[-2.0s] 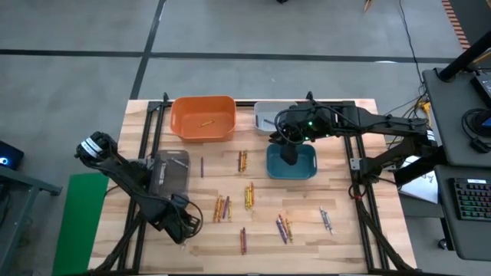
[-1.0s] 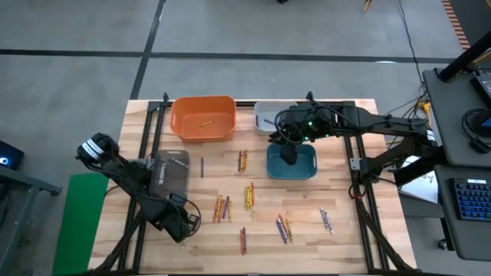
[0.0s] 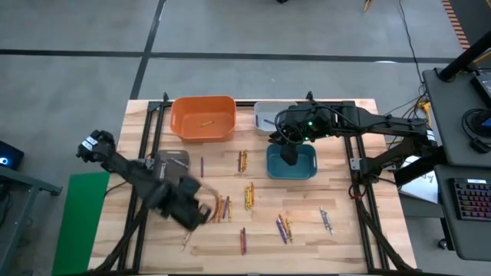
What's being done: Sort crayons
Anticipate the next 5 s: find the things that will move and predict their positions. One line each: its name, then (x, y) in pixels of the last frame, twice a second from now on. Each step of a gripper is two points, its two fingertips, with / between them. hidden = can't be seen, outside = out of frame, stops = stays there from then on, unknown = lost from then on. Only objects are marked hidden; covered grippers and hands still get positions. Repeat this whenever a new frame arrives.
yellow crayon: (193, 212) (205, 140) (201, 129) (197, 120) hidden hidden hidden hidden hidden hidden hidden
robot's left gripper: (196, 203)/(196, 203) (203, 134)/(203, 134) (197, 114)/(197, 114) (197, 110)/(199, 111) (198, 109)/(200, 110) (203, 101)/(205, 102) (210, 112)/(211, 113) (211, 134)/(212, 136) (209, 137)/(209, 140) (207, 137)/(207, 140) (203, 136)/(203, 139)
robot's right gripper: (269, 141)/(270, 138) (269, 141)/(270, 138) (269, 133)/(271, 131) (273, 140)/(275, 139) (278, 174)/(281, 173) (306, 222)/(309, 222) (300, 222)/(303, 221) (274, 221)/(277, 221) (277, 215)/(283, 214) stops

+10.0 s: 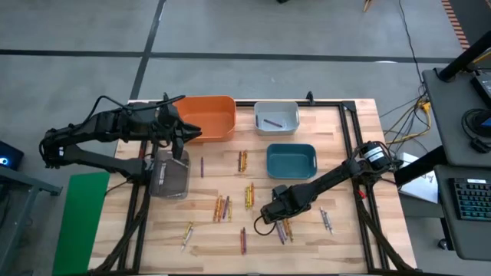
red-orange crayon: (285, 225) (285, 224) (283, 222) (279, 212) (275, 205) (273, 202) (273, 202) (274, 194) (278, 180) (282, 166) (284, 163)
robot's left gripper: (201, 130)/(202, 132) (201, 130)/(202, 132) (201, 130)/(202, 132) (201, 130)/(202, 132) (201, 130)/(202, 132) (201, 130)/(202, 132) (202, 130)/(203, 133) (202, 130)/(203, 133) (211, 135)/(213, 137) (219, 147)/(222, 149) (211, 165)/(214, 166)
robot's right gripper: (279, 212)/(281, 211) (279, 210)/(279, 210) (278, 208)/(278, 208) (272, 195)/(272, 195) (273, 183)/(273, 183) (270, 201)/(273, 200) (270, 203)/(272, 202) (262, 195)/(262, 195) (286, 155)/(286, 155) (292, 160)/(292, 160) (290, 161)/(293, 156)

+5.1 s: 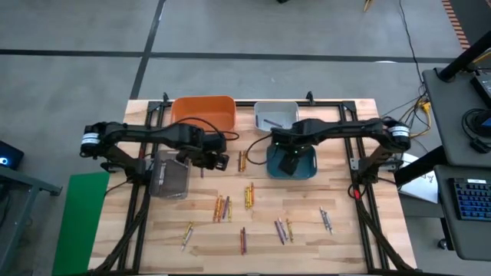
purple crayon: (202, 167) (202, 167) (202, 167) (202, 167) (202, 167) (202, 167) (202, 167) (202, 167) (202, 166) (204, 164) (213, 151)
robot's left gripper: (209, 167)/(212, 168) (219, 163)/(222, 164) (210, 160)/(213, 161) (207, 156)/(212, 160) (199, 160)/(204, 164) (200, 163)/(204, 166) (201, 164)/(206, 167) (199, 165)/(204, 168) (203, 167)/(206, 169) (205, 168)/(205, 168) (215, 153)/(215, 153)
robot's right gripper: (290, 160)/(293, 154) (282, 143)/(286, 138) (281, 133)/(285, 129) (281, 132)/(285, 128) (278, 128)/(282, 124) (278, 127)/(282, 124) (278, 127)/(281, 124) (278, 127)/(281, 124) (278, 127)/(281, 124) (278, 127)/(281, 124) (269, 123)/(271, 120)

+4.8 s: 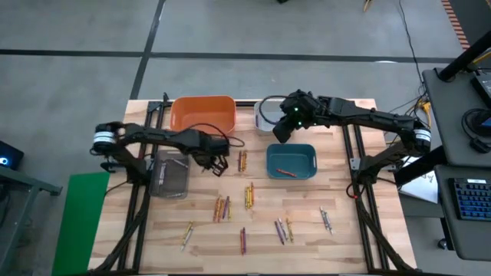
purple crayon: (205, 163) (222, 132) (234, 113) (242, 109) (244, 110) (254, 106) (272, 103) (274, 111) (274, 115) (272, 119) (272, 120)
robot's left gripper: (209, 164)/(209, 164) (227, 127)/(227, 127) (239, 114)/(239, 114) (243, 109)/(243, 109) (244, 109)/(244, 109) (233, 101)/(236, 105) (205, 102)/(210, 107) (194, 111)/(199, 116) (195, 113)/(201, 116) (201, 147)/(207, 148) (197, 167)/(203, 168)
robot's right gripper: (277, 123)/(280, 120) (251, 118)/(251, 115) (246, 104)/(245, 100) (242, 106)/(242, 102) (240, 107)/(240, 105) (245, 95)/(245, 95) (276, 107)/(277, 107) (273, 113)/(274, 113) (267, 107)/(271, 103) (275, 74)/(279, 71) (279, 69)/(283, 66)

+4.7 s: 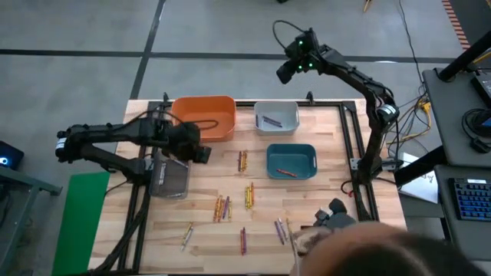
yellow crayon: (188, 232) hidden hidden hidden hidden hidden hidden hidden (198, 107) (202, 112) hidden
robot's left gripper: (199, 159)/(205, 160) (194, 174)/(200, 176) (187, 210)/(193, 212) (184, 225)/(191, 228) (186, 221)/(193, 223) (187, 221)/(190, 222) (192, 225)/(192, 225) (195, 167)/(195, 167) (202, 94)/(202, 94) (212, 104)/(212, 104) (212, 114)/(212, 114)
robot's right gripper: (281, 68)/(284, 65) (278, 69)/(282, 67) (275, 85)/(278, 83) (264, 101)/(266, 99) (262, 105)/(264, 102) (262, 105)/(264, 103) (262, 105)/(264, 103) (267, 90)/(268, 87) (287, 42)/(289, 41) (287, 46)/(289, 45) (292, 44)/(294, 43)

